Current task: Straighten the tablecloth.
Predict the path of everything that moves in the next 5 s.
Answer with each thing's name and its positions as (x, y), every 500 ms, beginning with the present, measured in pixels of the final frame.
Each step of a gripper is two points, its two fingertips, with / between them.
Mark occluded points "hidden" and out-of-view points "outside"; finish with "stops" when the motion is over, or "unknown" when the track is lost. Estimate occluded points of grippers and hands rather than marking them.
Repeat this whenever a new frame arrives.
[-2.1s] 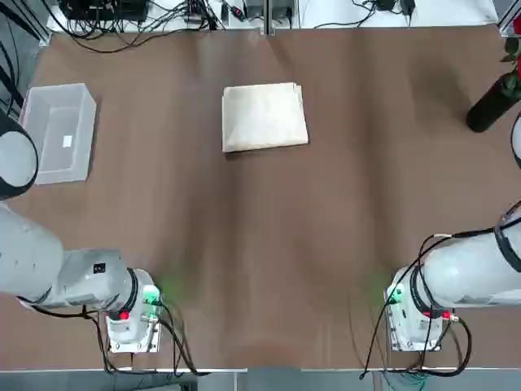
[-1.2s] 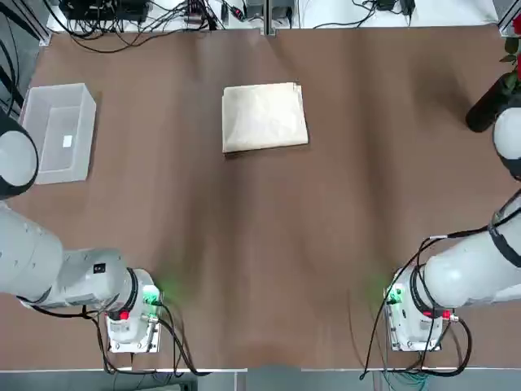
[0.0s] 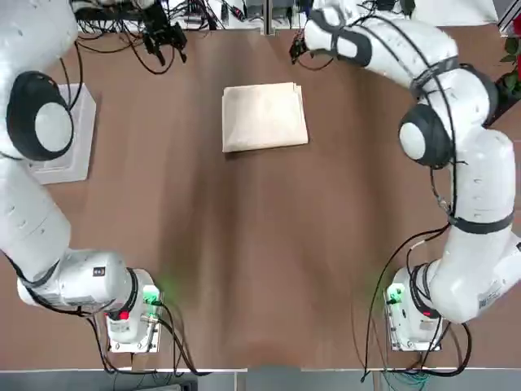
left gripper: (164, 64)/(185, 61) (200, 81)/(220, 77) (211, 93)/(229, 87) (215, 98)/(233, 93) (219, 103)/(236, 99) (223, 102)/(234, 101) (227, 102)/(233, 103) (230, 103)/(233, 103) (230, 105)/(233, 105) (234, 111)/(237, 111) (245, 127)/(248, 127)
right gripper: (292, 64)/(295, 62) (286, 74)/(288, 73) (282, 84)/(285, 84) (286, 84)/(288, 84) stops

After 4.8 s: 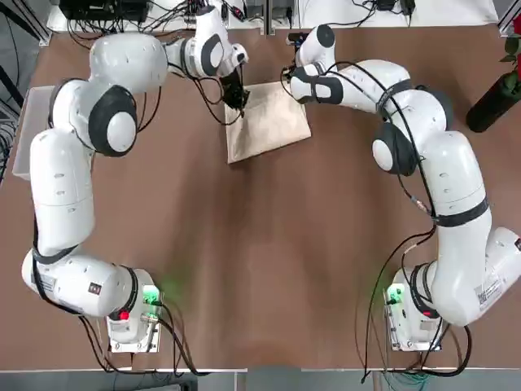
cream tablecloth: (267, 121) (268, 125) (273, 129) (278, 134) (280, 141) stops
left gripper: (241, 116)/(243, 116) (252, 142)/(254, 142) (256, 165)/(259, 165) (261, 189)/(264, 189) (257, 185)/(268, 190) (231, 148)/(248, 152) (190, 87)/(212, 89) (157, 38)/(184, 39) outside outside outside
right gripper: (288, 87)/(291, 87) (289, 86)/(291, 86) (290, 84)/(292, 84) (291, 82)/(293, 82) (292, 81)/(295, 81) (292, 76)/(294, 76) (290, 70)/(293, 70) (293, 65)/(296, 65) (311, 66)/(314, 65) (318, 66)/(323, 68) (325, 65)/(332, 71)

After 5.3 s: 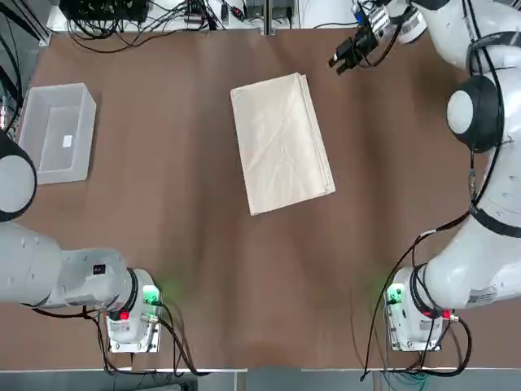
cream tablecloth: (282, 143) (282, 143) (282, 143) (282, 143) (282, 143) (282, 143) (281, 143) (281, 143) (288, 137) (303, 128) (322, 125)
right gripper: (330, 65)/(338, 73) (323, 83)/(330, 90) (316, 98)/(322, 105) (312, 107)/(316, 113) (310, 107)/(314, 113) (306, 108)/(309, 112) (303, 111)/(305, 114) (300, 113)/(302, 116) (308, 108)/(310, 111) (326, 103)/(327, 105) (346, 101)/(347, 104)

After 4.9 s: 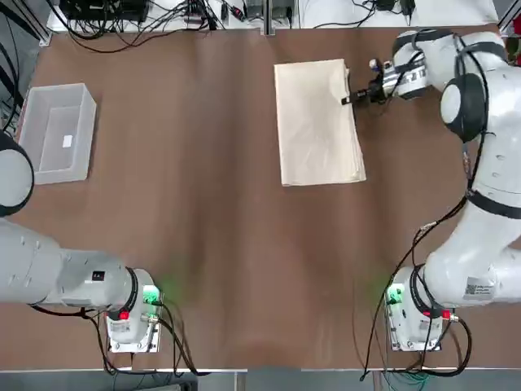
cream tablecloth: (317, 124) (333, 127) (343, 127) stops
right gripper: (341, 101)/(343, 103) (357, 102)/(357, 105) (366, 101)/(367, 104) (370, 94)/(373, 98) (376, 88)/(379, 92) (373, 92)/(377, 97) (370, 96)/(375, 103) (367, 100)/(374, 107) (366, 102)/(373, 109) (364, 104)/(372, 110) (363, 106)/(371, 111)

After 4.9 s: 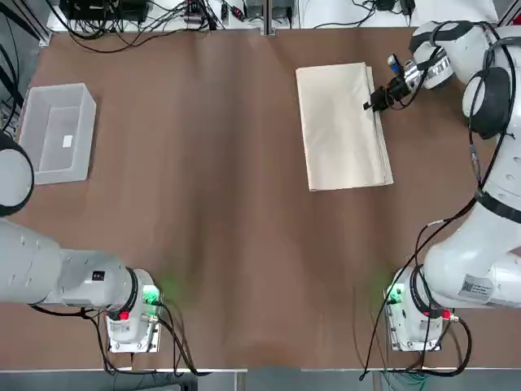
cream tablecloth: (343, 127) (343, 127) (343, 128) (342, 125) (341, 121) (332, 120) (317, 123) (310, 127) (297, 134) (291, 137) (291, 137)
right gripper: (363, 106)/(372, 112) (364, 107)/(366, 110) (362, 103)/(364, 105) (353, 91)/(355, 94) (323, 81)/(325, 84) (292, 77)/(294, 80) (261, 76)/(262, 79) (244, 88)/(245, 91) (226, 87)/(235, 98) (239, 73)/(253, 87) (271, 57)/(286, 69)

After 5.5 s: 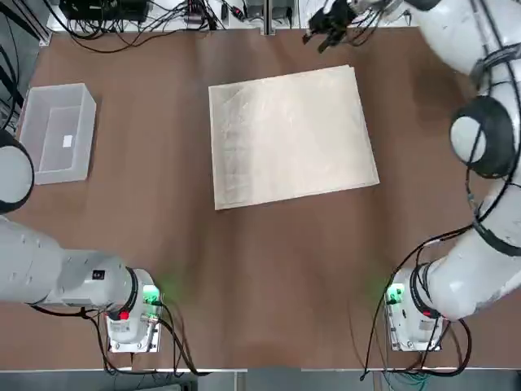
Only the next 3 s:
right gripper: (304, 41)/(320, 51) (357, 22)/(372, 29) (409, 4)/(425, 8) outside outside outside outside

